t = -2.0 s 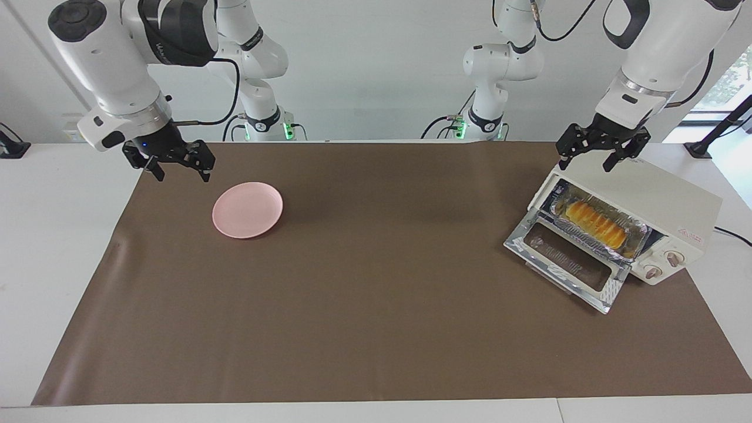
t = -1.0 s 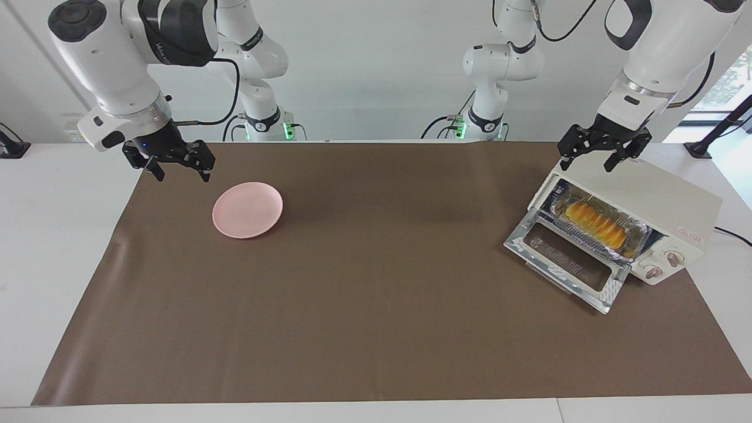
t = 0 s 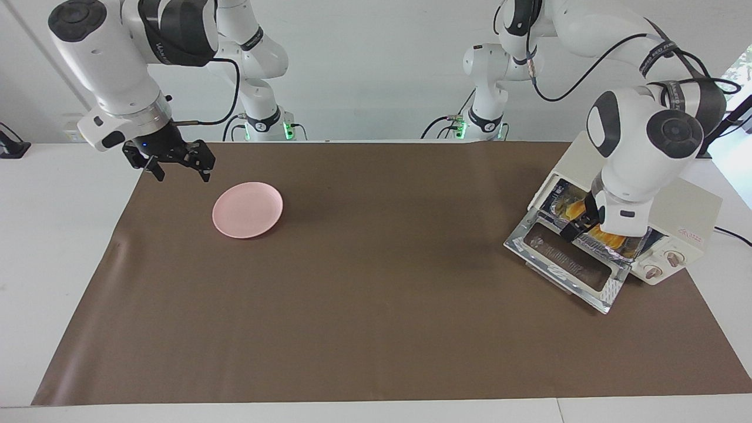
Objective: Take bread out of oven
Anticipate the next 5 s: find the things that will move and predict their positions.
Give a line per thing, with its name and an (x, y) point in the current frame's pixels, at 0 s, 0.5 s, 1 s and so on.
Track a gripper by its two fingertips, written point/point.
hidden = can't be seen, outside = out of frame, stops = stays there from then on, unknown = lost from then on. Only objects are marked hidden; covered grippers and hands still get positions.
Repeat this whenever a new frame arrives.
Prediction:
ridged yellow bread: (596, 224) (596, 224) (596, 224) (596, 224) (596, 224) (596, 224) (596, 224) (596, 233) (585, 247) (528, 252) (460, 241)
aluminium foil tray: (597, 224) (597, 224) (597, 224) (597, 224) (597, 224) (597, 224) (597, 224) (598, 231) (590, 244) (533, 250) (464, 239)
robot's left gripper: (571, 238)/(600, 217) (584, 260)/(606, 232) (581, 262)/(598, 234) (576, 260)/(592, 232) (575, 257)/(591, 229) (569, 256)/(585, 229) (568, 252)/(580, 233) (574, 244)/(575, 243) (568, 253)/(569, 253) (491, 252)/(491, 252) (432, 238)/(433, 238)

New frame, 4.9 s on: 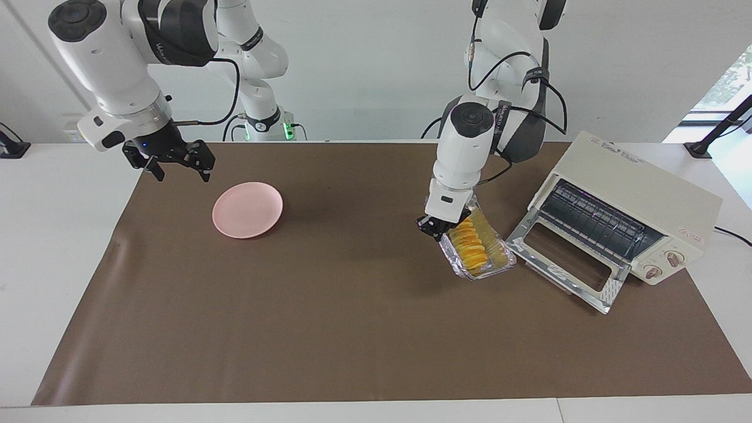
ridged yellow bread: (469, 243) (427, 235) (399, 230) stops
aluminium foil tray: (474, 241) (430, 231) (400, 226) stops
robot's left gripper: (437, 239)/(438, 239) (382, 221)/(383, 221) (374, 222)/(374, 222) (374, 224)/(374, 224) (375, 225)/(378, 225) (366, 230)/(389, 228) (411, 222)/(447, 215) (530, 180)/(571, 177) (567, 156)/(606, 152) (562, 148)/(603, 148) (563, 150)/(604, 150)

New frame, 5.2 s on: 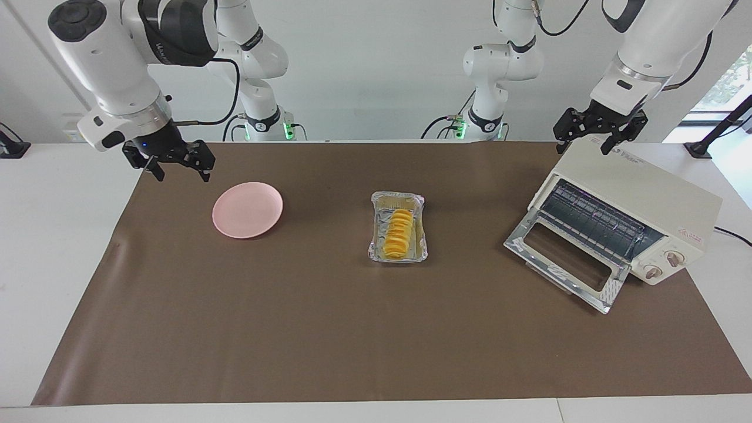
ridged yellow bread: (398, 233) (398, 233) (398, 233) (398, 233) (398, 233) (398, 233) (398, 233) (398, 233) (395, 236) (386, 244) (311, 263)
aluminium foil tray: (398, 228) (398, 228) (398, 228) (398, 228) (398, 228) (398, 228) (398, 228) (398, 228) (395, 231) (386, 239) (309, 257)
robot's right gripper: (163, 178)/(206, 179) (173, 175)/(216, 175) (247, 195)/(287, 191) (314, 207)/(349, 205) (347, 213)/(379, 213) (356, 223)/(386, 223) (357, 223)/(385, 223) (357, 222)/(382, 223) (374, 221)/(380, 221) (363, 229)/(363, 229) (281, 246)/(282, 246)

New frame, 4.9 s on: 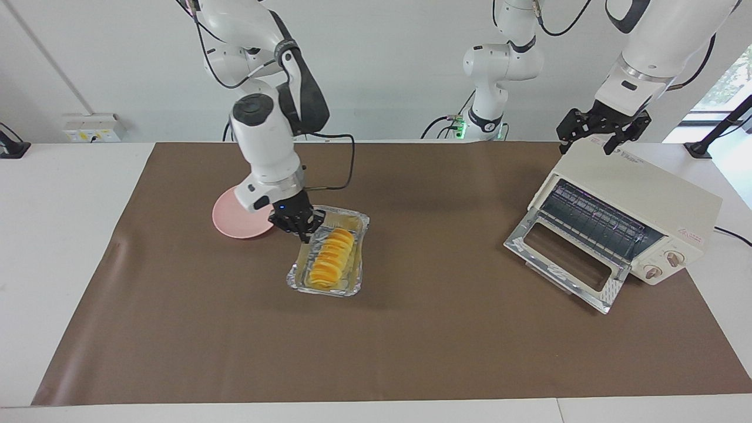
ridged yellow bread: (331, 258) (236, 280) (231, 294) (242, 289) (243, 288) (243, 288) (245, 288) (248, 288) (237, 264) (238, 220) (242, 204)
aluminium foil tray: (330, 253) (229, 275) (224, 290) (235, 283) (237, 282) stops
robot's right gripper: (303, 241)/(304, 241) (205, 264)/(205, 264) (203, 281)/(204, 281) (216, 275)/(216, 275) (208, 272)/(227, 270) (207, 281)/(242, 278) (226, 285)/(259, 282) (242, 286)/(254, 285) (235, 270)/(238, 269) (234, 219)/(237, 219) (242, 202)/(245, 202)

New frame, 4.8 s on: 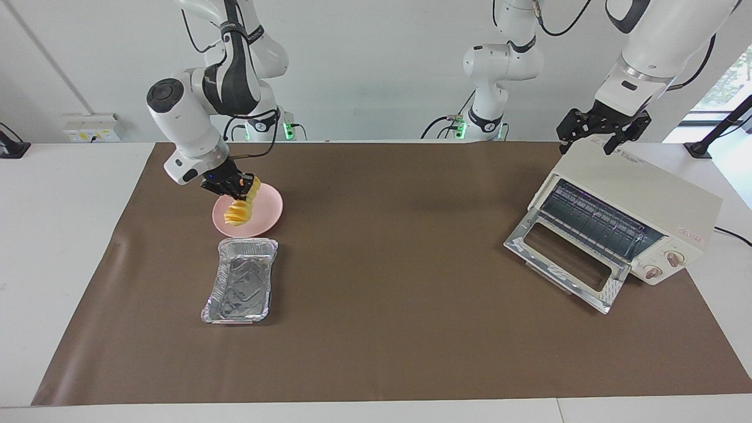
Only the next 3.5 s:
robot's right gripper: (241, 201)/(244, 200) (238, 209)/(241, 209) (241, 213)/(245, 213) (220, 201)/(249, 200) (185, 155)/(224, 152) (155, 153)/(198, 153) (152, 153)/(194, 154) (148, 152)/(191, 152)

